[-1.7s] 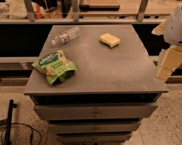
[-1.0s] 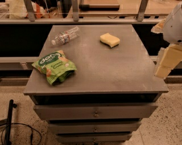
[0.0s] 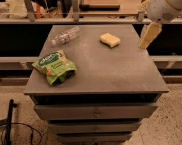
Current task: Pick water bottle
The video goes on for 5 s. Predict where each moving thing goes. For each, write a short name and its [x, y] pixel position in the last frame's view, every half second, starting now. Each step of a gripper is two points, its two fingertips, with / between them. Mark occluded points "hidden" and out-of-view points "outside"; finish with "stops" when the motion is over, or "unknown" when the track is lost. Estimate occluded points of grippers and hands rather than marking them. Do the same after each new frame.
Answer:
robot gripper: [142, 48]/[140, 50] [132, 41]/[131, 42] [123, 35]/[122, 36] [116, 32]/[115, 33] [113, 31]/[112, 33] [107, 27]/[106, 27] [102, 25]/[101, 26] [98, 25]/[97, 26] [95, 27]/[94, 27] [91, 29]/[90, 30] [87, 34]/[86, 35]

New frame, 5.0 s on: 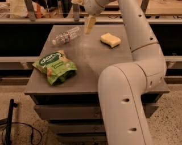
robot gripper: [87, 34]/[86, 35] [88, 34]/[87, 35] [86, 29]/[85, 31] [85, 26]/[84, 27] [82, 25]/[82, 26] [79, 25]/[78, 26] [76, 25]/[75, 26] [77, 27]/[76, 29] [78, 30]/[77, 33] [79, 28]/[78, 31] [80, 20]/[79, 22]

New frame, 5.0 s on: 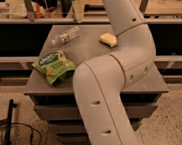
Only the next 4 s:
robot gripper: [80, 20]/[79, 22] [78, 19]/[77, 21] [76, 18]/[75, 20] [75, 20]/[75, 21] [74, 29]/[73, 30] [71, 35]/[70, 37] [66, 38]/[66, 41] [60, 38]/[60, 41] [54, 38]/[54, 41]

